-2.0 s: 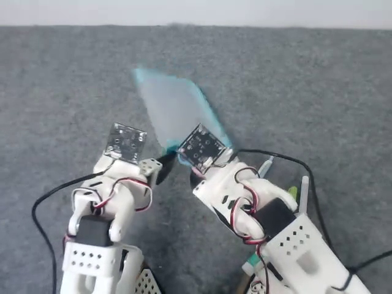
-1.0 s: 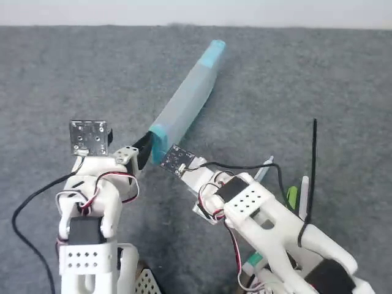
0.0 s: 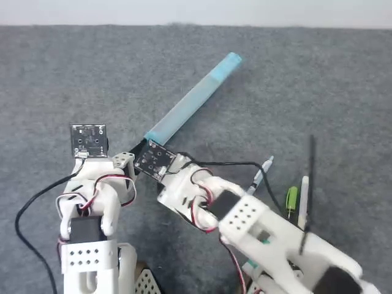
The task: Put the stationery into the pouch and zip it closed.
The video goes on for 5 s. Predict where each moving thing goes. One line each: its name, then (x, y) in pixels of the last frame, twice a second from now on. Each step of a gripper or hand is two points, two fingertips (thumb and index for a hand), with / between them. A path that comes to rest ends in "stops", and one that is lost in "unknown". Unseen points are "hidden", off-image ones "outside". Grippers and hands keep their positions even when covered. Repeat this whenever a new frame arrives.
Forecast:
translucent mesh pouch with blue zipper: (191, 104) (190, 104) (194, 104) (212, 105) (218, 118) (204, 110) (201, 113) (200, 120) (200, 125) (199, 122) (198, 119)
left gripper: (107, 138)/(146, 138) (105, 139)/(144, 139) (104, 139)/(144, 140) (104, 139)/(143, 140) (118, 118)/(159, 117) (155, 138)/(189, 145) (160, 150)/(192, 162) (156, 156)/(188, 173) (152, 160)/(184, 180) (149, 157)/(184, 173) (146, 153)/(184, 167)
right gripper: (165, 187)/(170, 183) (166, 189)/(171, 185) (181, 181)/(186, 177) (216, 149)/(221, 146) (224, 160)/(229, 157) (204, 151)/(209, 148) (202, 156)/(206, 153) (205, 166)/(209, 163) (207, 173)/(211, 170) (204, 167)/(209, 164) (202, 162)/(207, 158)

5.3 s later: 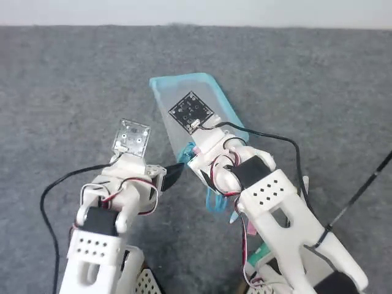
translucent mesh pouch with blue zipper: (197, 117) (196, 116) (196, 115) (196, 115) (197, 117) (199, 119) (199, 118) (202, 121) (212, 125) (224, 135) (240, 154)
left gripper: (144, 151)/(184, 163) (144, 150)/(184, 162) (142, 150)/(182, 160) (138, 150)/(179, 158) (139, 149)/(179, 157) (142, 151)/(183, 160) (142, 153)/(184, 164) (140, 154)/(181, 164) (141, 154)/(174, 167) (146, 153)/(175, 167) (156, 151)/(188, 161)
right gripper: (201, 158)/(206, 154) (198, 162)/(203, 158) (204, 175)/(208, 171) (214, 188)/(219, 185) (216, 182)/(221, 178) (207, 172)/(212, 168) (206, 165)/(211, 161) (206, 171)/(210, 167) (201, 182)/(206, 177) (197, 194)/(201, 189) (193, 209)/(197, 204)

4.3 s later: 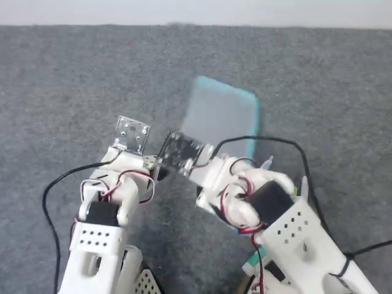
translucent mesh pouch with blue zipper: (217, 127) (234, 146) (246, 161) (239, 159) (228, 151) (200, 129) (180, 129) (184, 129) (195, 127) (158, 117) (148, 115)
left gripper: (142, 154)/(170, 170) (152, 152)/(183, 163) (162, 148)/(192, 157) (167, 138)/(186, 151) (166, 131)/(176, 146) (143, 142)/(152, 144) (132, 158)/(139, 161) (146, 163)/(153, 167) (152, 158)/(159, 160) (125, 154)/(132, 154) (118, 153)/(125, 153)
right gripper: (198, 188)/(203, 184) (195, 203)/(199, 198) (192, 216)/(195, 210) (191, 220)/(194, 215) (194, 220)/(196, 215) (209, 200)/(213, 195) (232, 177)/(236, 173) (243, 172)/(249, 168) (252, 185)/(261, 181) (278, 195)/(299, 188) (292, 204)/(314, 198)

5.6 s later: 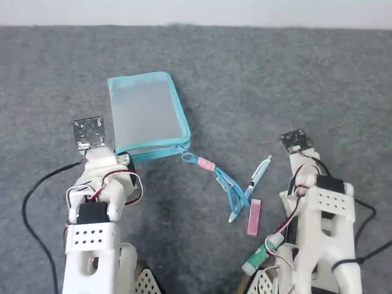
translucent mesh pouch with blue zipper: (148, 115) (144, 115) (141, 115) (141, 115) (141, 115) (141, 115) (141, 115) (142, 114) (142, 114) (167, 110) (177, 108)
white pen: hidden hidden (300, 210) (300, 210) (304, 210) (309, 159) (301, 152) (296, 150) (296, 154) (277, 155) (241, 164)
left gripper: (118, 153)/(125, 153) (112, 152)/(120, 152) (108, 152)/(116, 151) (108, 152)/(116, 151) (108, 152)/(116, 151) (110, 151)/(118, 150) (110, 151)/(118, 150) (110, 151)/(118, 150) (111, 151)/(119, 150) (132, 137)/(139, 139) (140, 132)/(147, 134)
right gripper: (294, 207)/(312, 202) (296, 205)/(312, 200) (299, 197)/(316, 194) (298, 208)/(318, 208) (301, 213)/(309, 211) (306, 169)/(314, 167) (299, 162)/(307, 160) (295, 159)/(303, 157) (295, 164)/(303, 162) (279, 164)/(286, 160) (247, 175)/(254, 169)

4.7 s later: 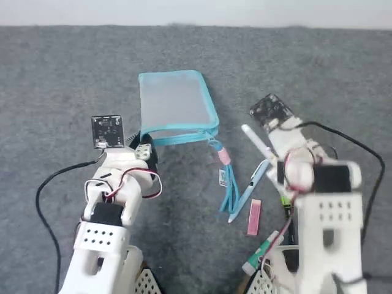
white pen: (269, 155) (222, 170) (212, 156) (190, 135) (175, 121) (167, 107) (165, 104) stops
right gripper: (273, 165)/(280, 159) (230, 182)/(236, 175) (221, 168)/(226, 162) (196, 144)/(201, 138) (206, 155)/(215, 149) (245, 184)/(259, 178) (263, 205)/(280, 198) (285, 201)/(303, 197) (289, 206)/(305, 204) (285, 215)/(300, 213) (284, 217)/(298, 215)

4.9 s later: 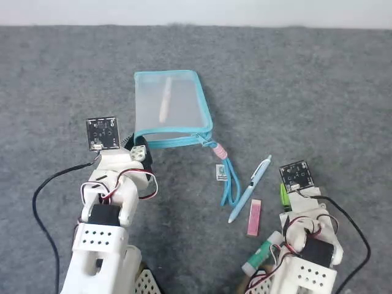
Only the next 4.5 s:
translucent mesh pouch with blue zipper: (171, 109) (164, 109) stops
green and white glue stick: (263, 253) (263, 253) (262, 239) stops
left gripper: (134, 134)/(141, 136) (125, 135)/(132, 137) (126, 138)/(133, 140) stops
right gripper: (284, 217)/(298, 215) (284, 217)/(298, 215) (284, 217)/(298, 215) (284, 217)/(298, 215) (288, 217)/(303, 216) (288, 217)/(303, 216) (288, 217)/(303, 216) (286, 216)/(300, 214) (284, 204)/(300, 201) (276, 198)/(293, 194)
human hand: outside outside (227, 293)/(236, 258) (221, 293)/(226, 272) outside outside outside outside outside outside

